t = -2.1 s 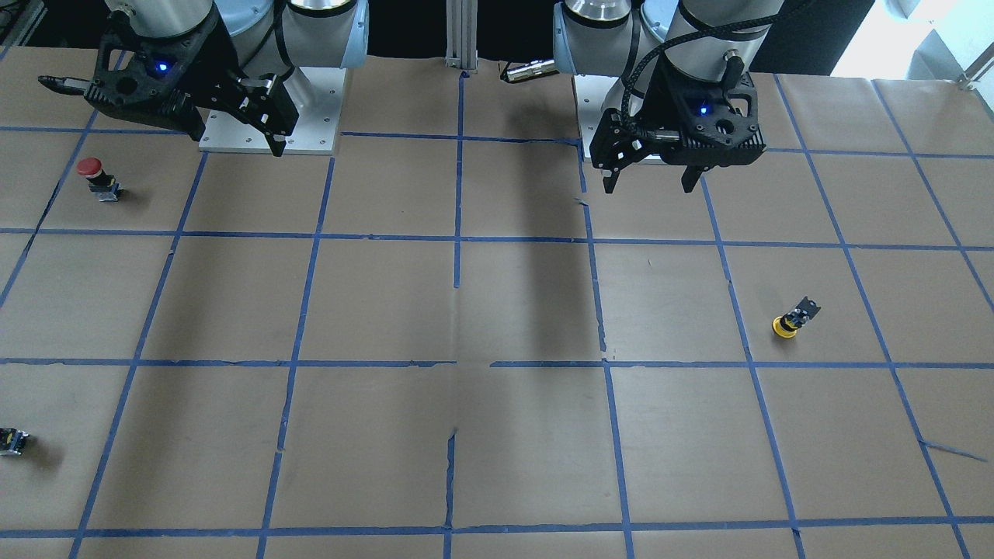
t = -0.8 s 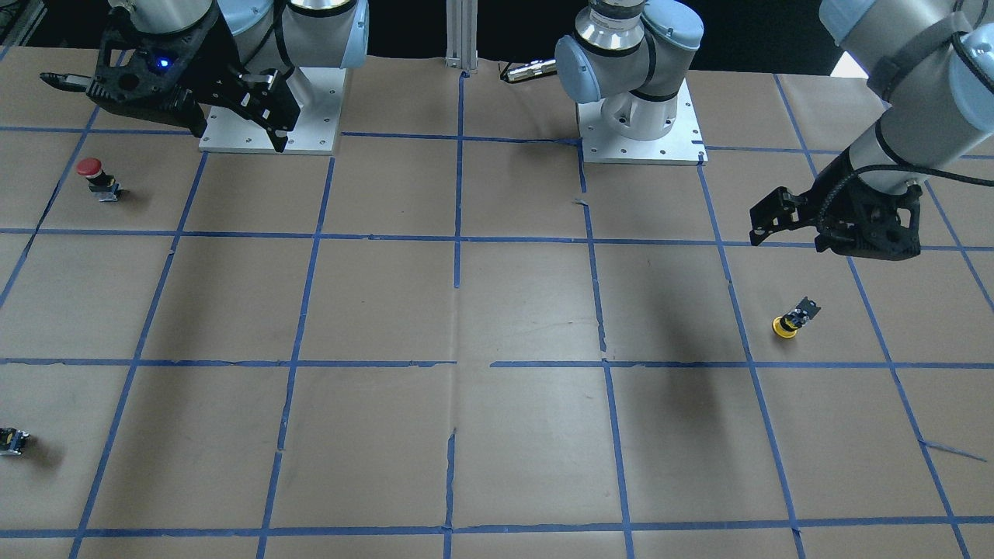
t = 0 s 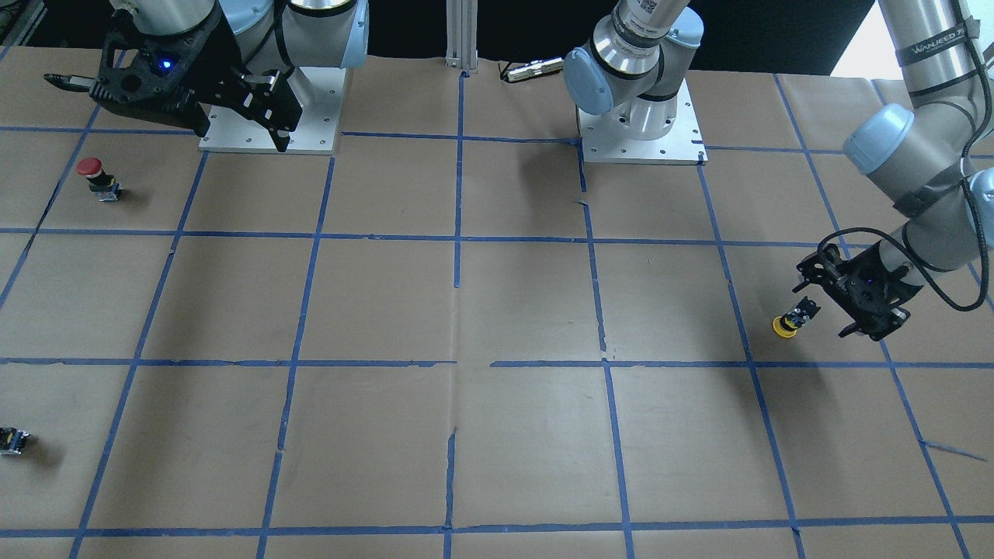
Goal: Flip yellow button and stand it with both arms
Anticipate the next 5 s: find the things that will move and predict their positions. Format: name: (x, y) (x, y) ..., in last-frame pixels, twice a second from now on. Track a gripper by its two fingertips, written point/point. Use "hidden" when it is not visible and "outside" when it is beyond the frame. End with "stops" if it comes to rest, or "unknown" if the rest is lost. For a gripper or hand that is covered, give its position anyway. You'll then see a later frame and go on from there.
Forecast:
yellow push button: (795, 318) (795, 318) (795, 318) (794, 318) (762, 316) (673, 308) (585, 300) (508, 269) (435, 233) (362, 198) (342, 188)
robot's left gripper: (836, 331)/(795, 291) (809, 327)/(775, 291) (813, 320)/(788, 294) (814, 319)/(791, 295) (798, 318)/(785, 303) (722, 314)/(712, 297) (613, 301)/(608, 281) (492, 273)/(491, 250) (398, 226)/(400, 200) (364, 196)/(367, 168) (360, 194)/(364, 165)
robot's right gripper: (281, 145)/(208, 132) (280, 147)/(207, 133) (278, 147)/(205, 133) (276, 147)/(202, 133) (279, 146)/(205, 133) (278, 147)/(204, 133) (278, 152)/(210, 140) (278, 158)/(241, 145) (299, 163)/(275, 151) (303, 185)/(284, 167) (308, 185)/(291, 166)

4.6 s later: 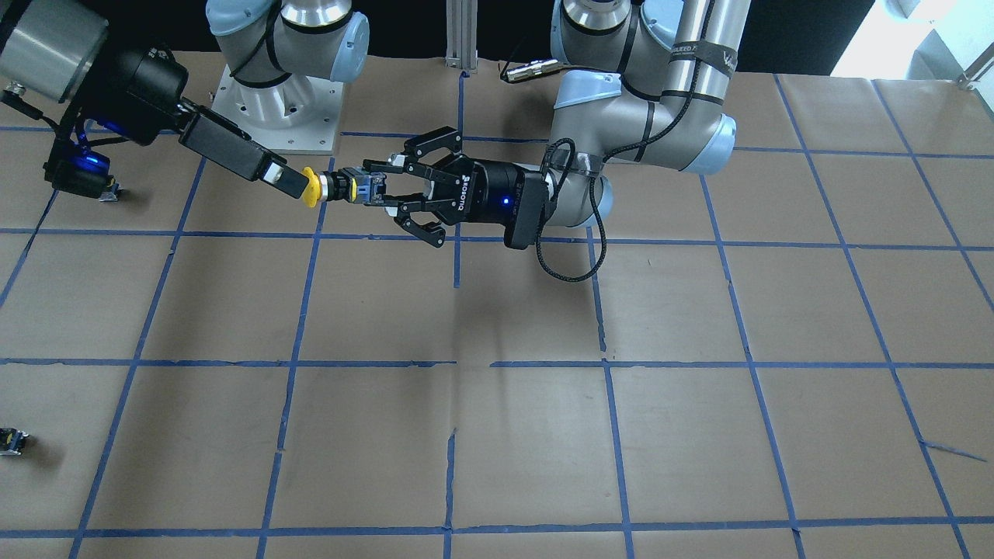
yellow push button: (342, 188) (342, 188) (341, 186) (341, 183) (338, 182) (316, 186) (244, 203) (173, 220) (119, 235) (92, 249) (65, 263)
robot's left gripper: (361, 194)/(365, 165) (360, 194)/(363, 165) (359, 192)/(363, 164) (360, 191)/(363, 162) (361, 192)/(366, 156) (367, 207)/(380, 130) (404, 200)/(407, 127) (485, 196)/(459, 133) (575, 197)/(524, 159) (665, 172)/(602, 161) (702, 163)/(632, 158)
robot's right gripper: (303, 186)/(284, 168) (310, 186)/(294, 167) (319, 198)/(303, 177) (327, 200)/(314, 181) (326, 198)/(318, 187) (308, 201)/(300, 189) (227, 215)/(215, 204) (185, 222)/(161, 216) (114, 252)/(87, 249) (76, 262)/(48, 262) (67, 269)/(40, 272)

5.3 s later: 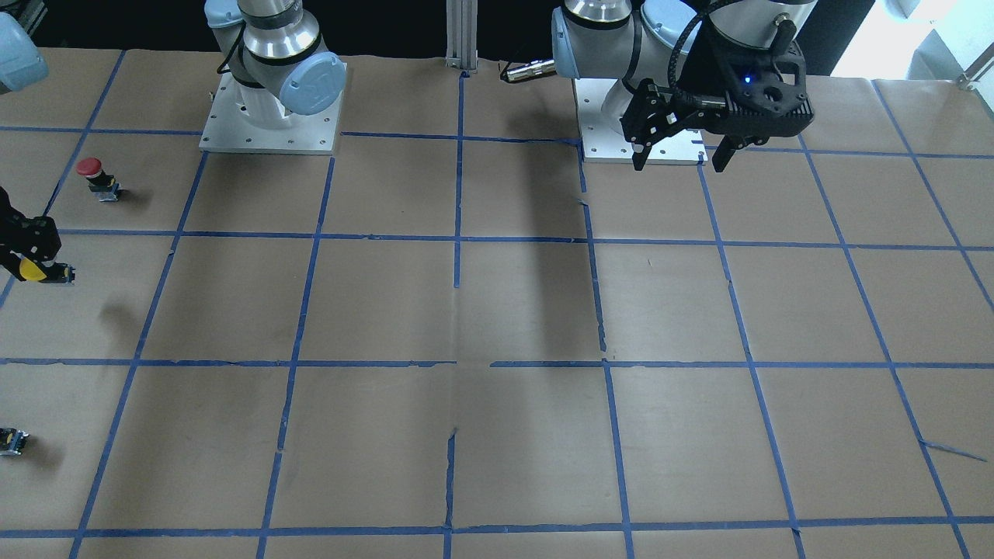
yellow push button: (47, 272) (40, 281) (39, 286) (42, 290) (45, 295) (48, 300) (50, 305) stops
robot's right gripper: (59, 277)/(33, 278) (48, 287)/(22, 287) (52, 293)/(28, 294) (52, 297)/(27, 297) (56, 297)/(31, 298) (62, 302)/(39, 303) (63, 301)/(38, 302) (67, 294)/(24, 295) (70, 245)/(17, 244) (115, 178)/(51, 173) (219, 141)/(148, 132)

